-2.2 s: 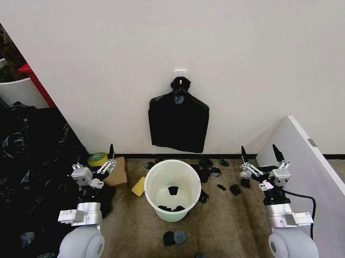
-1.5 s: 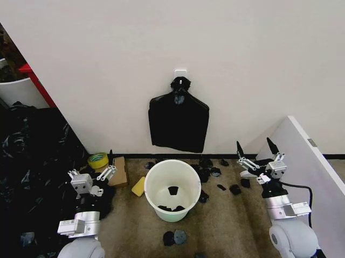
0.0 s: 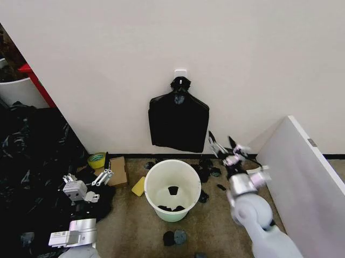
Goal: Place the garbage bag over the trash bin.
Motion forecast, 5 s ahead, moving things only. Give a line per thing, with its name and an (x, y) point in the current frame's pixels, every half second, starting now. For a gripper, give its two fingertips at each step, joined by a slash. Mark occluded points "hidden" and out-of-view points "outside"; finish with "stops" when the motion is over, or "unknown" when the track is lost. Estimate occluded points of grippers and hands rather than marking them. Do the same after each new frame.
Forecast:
black garbage bag: (179, 120) (179, 120) (179, 120) (179, 120) (179, 119) (179, 118) (179, 119) (181, 120) (182, 122) (183, 124) (184, 126)
robot's left gripper: (76, 158)/(105, 154) (68, 160)/(97, 155) (62, 162)/(92, 155) (65, 161)/(94, 155) (67, 162)/(96, 155) (68, 160)/(97, 154) (70, 158)/(98, 152) (70, 157)/(97, 151) stops
robot's right gripper: (223, 134)/(208, 129) (189, 114)/(180, 103) (181, 102)/(173, 91) (181, 96)/(177, 92) (182, 94)/(182, 94) (178, 112)/(178, 112) (173, 136)/(173, 136) (169, 153)/(169, 153) (168, 168)/(168, 168) (168, 176)/(168, 177) (176, 167)/(176, 167)

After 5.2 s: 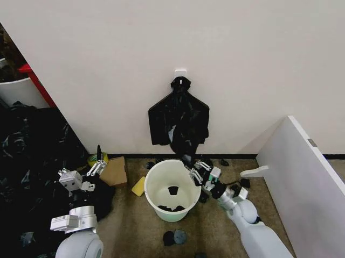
black garbage bag: (185, 126) (189, 128) (180, 125) (177, 125) (177, 125) (180, 124) (185, 124) (189, 124) (193, 124) stops
robot's right gripper: (185, 157)/(182, 160) (204, 158)/(194, 172) (213, 161)/(199, 178) (191, 143)/(172, 158) (178, 135)/(161, 148) (173, 138)/(166, 146) (188, 134)/(177, 142) (198, 132)/(188, 138) (204, 130)/(194, 135) (201, 132)/(201, 132) (200, 133)/(199, 134)

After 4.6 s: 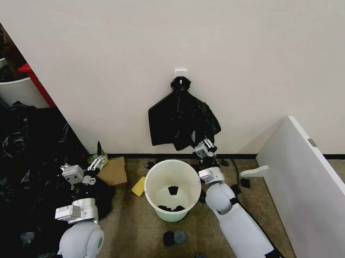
black garbage bag: (195, 123) (192, 125) (192, 125) (192, 125) (193, 125) (191, 125) (190, 124) (186, 123) (185, 122) (186, 122) (188, 122)
robot's left gripper: (71, 150)/(98, 144) (73, 150)/(99, 144) (72, 151)/(98, 145) (72, 152)/(98, 146) (73, 152)/(99, 146) (72, 152)/(98, 146) (72, 150)/(98, 144) (90, 116)/(112, 118) (147, 118)/(160, 135) (160, 119)/(168, 137) (169, 131)/(171, 140)
robot's right gripper: (201, 132)/(201, 132) (203, 134)/(199, 135) (207, 134)/(194, 140) (209, 132)/(197, 137) (214, 130)/(199, 136) (212, 127)/(201, 130) (206, 129)/(206, 129) (190, 128)/(190, 128) (186, 122)/(186, 122) (188, 121)/(188, 121) (188, 121)/(188, 121)

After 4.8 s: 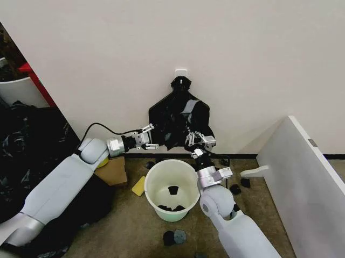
black garbage bag: (188, 122) (188, 122) (189, 122) (190, 122) (185, 122) (185, 122) (189, 123) (191, 123) (187, 123) (185, 125) (183, 127)
robot's left gripper: (166, 128)/(169, 141) (171, 129)/(174, 144) (173, 130)/(175, 147) (172, 131)/(174, 137) (165, 133)/(165, 133) (164, 128)/(166, 141) (173, 128)/(173, 148) (172, 128)/(172, 142) (166, 132)/(167, 134) (157, 111)/(157, 111) (156, 118)/(156, 118)
robot's right gripper: (188, 121)/(188, 121) (188, 122)/(188, 122) (189, 121)/(189, 121) (190, 122)/(190, 122) (191, 123)/(191, 123) (190, 123)/(190, 123) (190, 122)/(190, 122) (190, 121)/(190, 121) (195, 122)/(194, 122) (206, 130)/(206, 130) (212, 137)/(212, 137)

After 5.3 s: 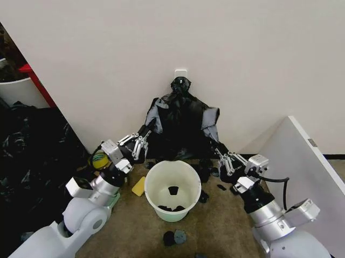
black garbage bag: (182, 128) (181, 142) (181, 155) (177, 166) (175, 179) (174, 186) (173, 192) (173, 197) (173, 199) (174, 201) (174, 203)
robot's left gripper: (152, 123)/(152, 123) (155, 139)/(155, 139) (156, 147)/(156, 148) (153, 159)/(153, 159) (151, 166)/(151, 166) (148, 182)/(148, 183) (141, 195)/(141, 195) (142, 201)/(142, 201) (138, 208)/(138, 208) (138, 215)/(138, 215) (139, 213)/(139, 213)
robot's right gripper: (214, 141)/(214, 141) (217, 145)/(217, 145) (208, 161)/(208, 161) (204, 165)/(204, 165) (204, 179)/(203, 179) (202, 199)/(202, 199) (202, 210)/(202, 210) (205, 215)/(205, 216) (207, 217)/(207, 217) (208, 215)/(208, 215) (207, 208)/(207, 208)

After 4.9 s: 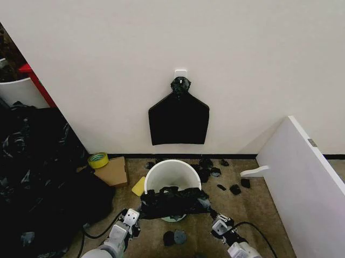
pale green trash bin: (172, 190) (172, 190) (172, 190) (172, 190) (172, 190) (172, 190) (172, 192) (176, 193) (183, 193) (189, 195) (192, 197)
robot's left gripper: (139, 213)/(139, 213) (137, 212)/(139, 213) (118, 222)/(133, 229) (119, 183)/(143, 189) (105, 159)/(129, 161) (92, 149)/(115, 148) (91, 146)/(114, 145) (93, 151)/(116, 149) (98, 157)/(121, 156) (93, 160)/(118, 159) (90, 163)/(113, 163)
robot's right gripper: (210, 209)/(210, 209) (204, 207)/(202, 210) (208, 204)/(201, 222) (211, 162)/(196, 178) (195, 155)/(183, 165) (187, 158)/(179, 168) (184, 165)/(181, 168) (193, 173)/(192, 174) (213, 184)/(212, 184) (210, 189)/(209, 188) (218, 174)/(205, 173)

